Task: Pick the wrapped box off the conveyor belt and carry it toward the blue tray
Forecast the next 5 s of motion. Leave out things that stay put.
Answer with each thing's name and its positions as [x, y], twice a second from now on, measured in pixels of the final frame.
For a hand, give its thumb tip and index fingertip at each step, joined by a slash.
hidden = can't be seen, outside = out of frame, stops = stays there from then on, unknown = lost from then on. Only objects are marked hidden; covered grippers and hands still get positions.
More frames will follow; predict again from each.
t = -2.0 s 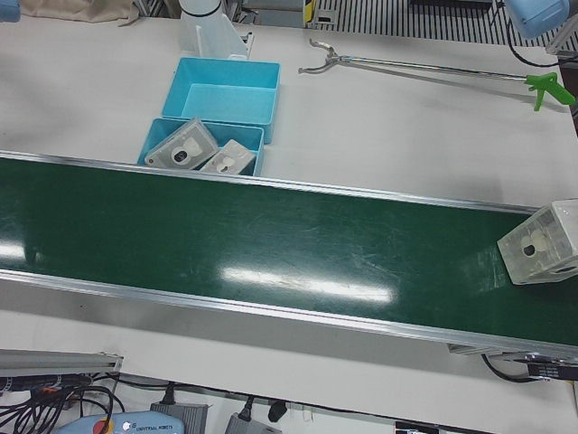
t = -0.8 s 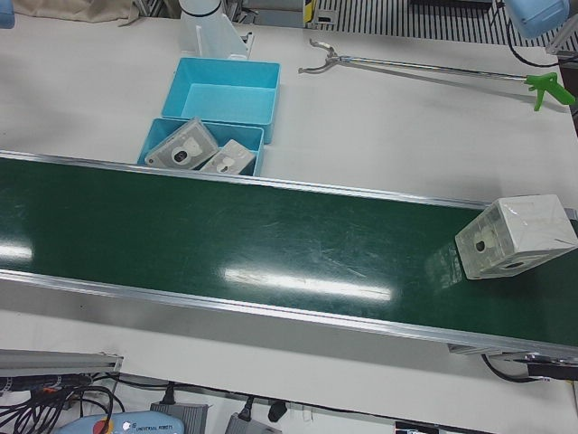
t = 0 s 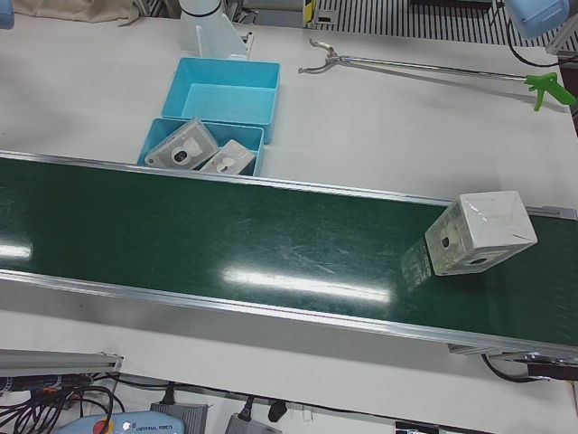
large plastic-wrapped white box: [480, 233] [457, 230] [435, 228] [413, 225] [391, 222] [368, 220] [346, 217] [323, 215] [300, 212] [278, 210] [256, 207]

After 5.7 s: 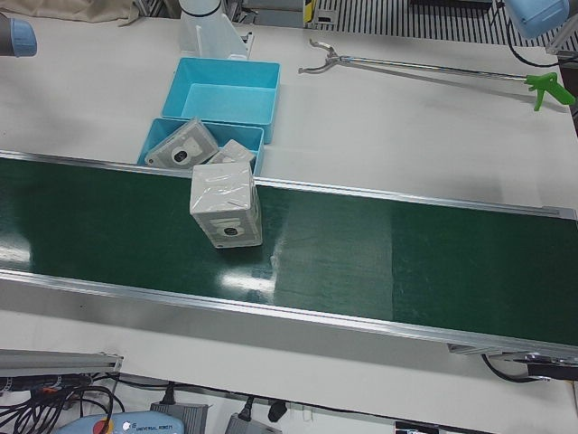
large plastic-wrapped white box: [227, 204] [206, 202] [186, 200] [165, 197] [146, 195] [126, 193] [107, 191] [88, 188] [71, 186] [53, 184] [37, 182]
five-fingered robot hand: outside outside outside outside outside [12, 134]/[0, 222] [14, 133]/[0, 222] [17, 133]/[2, 224] [23, 134]/[9, 226] [29, 136]/[16, 229] [34, 140]/[26, 224]

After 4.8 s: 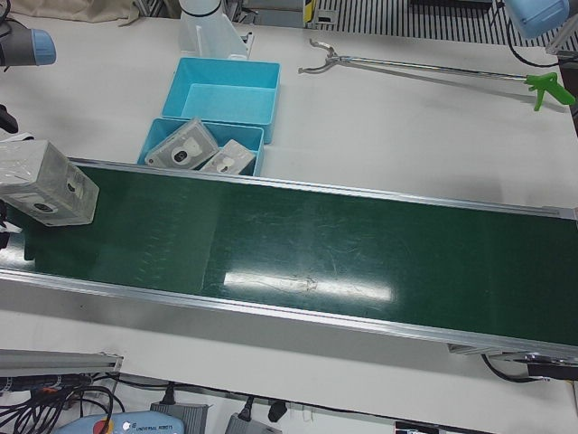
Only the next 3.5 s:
large plastic-wrapped white box: [42, 183] [29, 180] [26, 162] [32, 140] [88, 119] [144, 98] [194, 123] [222, 142]
five-fingered robot hand: [33, 137]/[21, 231] [37, 147]/[35, 211] [33, 134]/[38, 189] [34, 114]/[45, 167] [89, 96]/[99, 151] [144, 79]/[153, 134] [150, 68]/[155, 152] [148, 61]/[152, 165]

